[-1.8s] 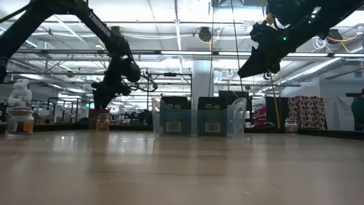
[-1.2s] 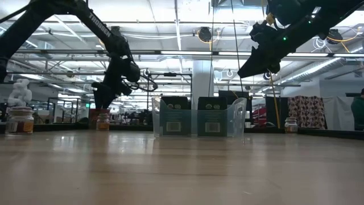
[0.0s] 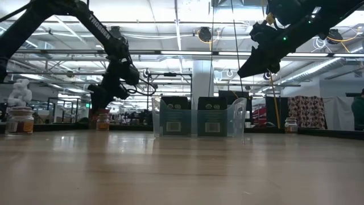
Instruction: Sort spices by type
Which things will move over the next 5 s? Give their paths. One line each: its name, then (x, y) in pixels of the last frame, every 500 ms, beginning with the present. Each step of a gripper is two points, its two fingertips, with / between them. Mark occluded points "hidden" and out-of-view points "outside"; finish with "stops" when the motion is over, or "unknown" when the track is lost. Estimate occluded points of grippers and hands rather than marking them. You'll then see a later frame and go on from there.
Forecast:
red spice tin: (99, 119) (99, 119) (113, 107) (128, 96) (157, 85) (176, 85) (185, 92) hidden hidden hidden hidden
robot's left gripper: (101, 112)/(94, 112) (100, 112)/(95, 112) (108, 98)/(103, 99) (124, 88)/(118, 90) (164, 74)/(156, 80) (176, 74)/(166, 80) (188, 89)/(177, 95) (187, 102)/(175, 107) (191, 104)/(179, 110) stops

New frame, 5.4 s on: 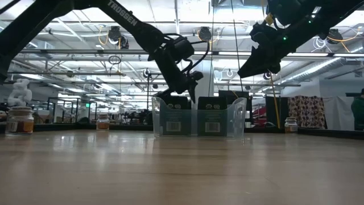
glass spice jar with orange label: (103, 122) (103, 122) (103, 122) (103, 122) (103, 122) (103, 122) (103, 122) (103, 122) (103, 122) (102, 122) (120, 101)
robot's left gripper: (195, 103)/(182, 111) (196, 100)/(184, 109) (191, 82)/(181, 91) (145, 63)/(143, 65) (111, 88)/(115, 86) (106, 106)/(109, 106) (105, 113)/(108, 114) (104, 119)/(106, 121) (103, 120)/(104, 122) (102, 120)/(103, 121) (113, 104)/(114, 103)

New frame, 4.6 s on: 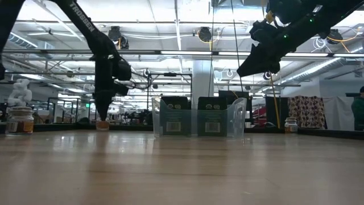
glass spice jar with orange label: (102, 122) (125, 96) (152, 67) (202, 28) (266, 5) hidden hidden hidden hidden hidden (263, 2)
robot's left gripper: (103, 119)/(104, 120) (118, 98)/(118, 97) (153, 69)/(150, 66) (195, 30)/(194, 22) outside outside outside outside outside outside (251, 4)/outside
robot's right gripper: (237, 72)/(239, 74) (237, 72)/(239, 74) (242, 78)/(244, 80) (248, 85)/(249, 86) (258, 77)/(259, 78) (271, 73)/(272, 75) (272, 70)/(273, 72) (272, 69)/(272, 71) (272, 68)/(272, 69) (301, 31)/(296, 39) (301, 2)/(284, 23)

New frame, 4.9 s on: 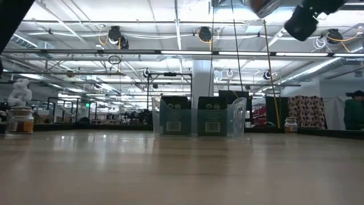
glass spice jar with orange label: (262, 2) (265, 4) (268, 7) (271, 9) (271, 9) (273, 11) (257, 2) (267, 3) (271, 3) (270, 0) hidden
robot's left gripper: outside (248, 15)/(246, 7) (256, 10)/(257, 3) (264, 4)/outside (264, 4)/outside (265, 4)/outside outside (244, 2)/outside (207, 7)/outside (184, 17)/(187, 4) (211, 5)/outside
robot's right gripper: (302, 7)/(289, 24) (303, 10)/(274, 35) outside/(255, 24) outside/(251, 19) outside/(252, 23) (275, 9)/(259, 24) outside/(252, 7) outside/(261, 15) outside/(259, 12) outside outside

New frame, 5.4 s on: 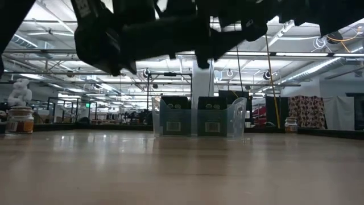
glass spice jar with orange label: hidden (256, 1) (248, 2) (243, 2) (238, 2) (236, 1) (237, 1) (237, 2) (234, 4) (227, 9) (228, 19)
robot's left gripper: (255, 25)/outside (249, 25)/(261, 4) (224, 4)/outside outside (233, 1)/outside outside outside outside outside (232, 8)/outside (237, 23)/outside
robot's right gripper: outside outside/(237, 6) outside/(235, 10) outside/(231, 11) outside/(228, 8) outside/(226, 7) outside/(226, 7) outside/(226, 6) (242, 2)/(224, 21) (259, 10)/(239, 24) outside/(252, 8)

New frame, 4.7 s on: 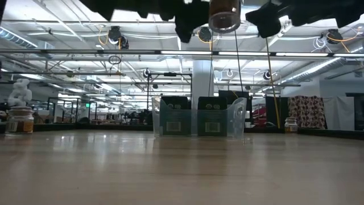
glass spice jar with orange label: (225, 11) (230, 24) (260, 25) (260, 24) (259, 24) (259, 25) (284, 21) (315, 17) (346, 13) hidden hidden
robot's left gripper: (234, 10)/outside (244, 27)/outside (274, 25)/outside (272, 23)/outside (272, 23)/outside (273, 25)/outside (269, 28)/outside (244, 19)/outside (225, 6)/outside (225, 6)/outside (229, 2)/outside
robot's right gripper: outside/(247, 16) outside/(247, 7) outside/(239, 21) outside/(239, 20) (272, 5)/(245, 18) (266, 3)/(248, 12) (266, 6)/(248, 15) (284, 7)/(264, 18) outside/(321, 0) outside outside

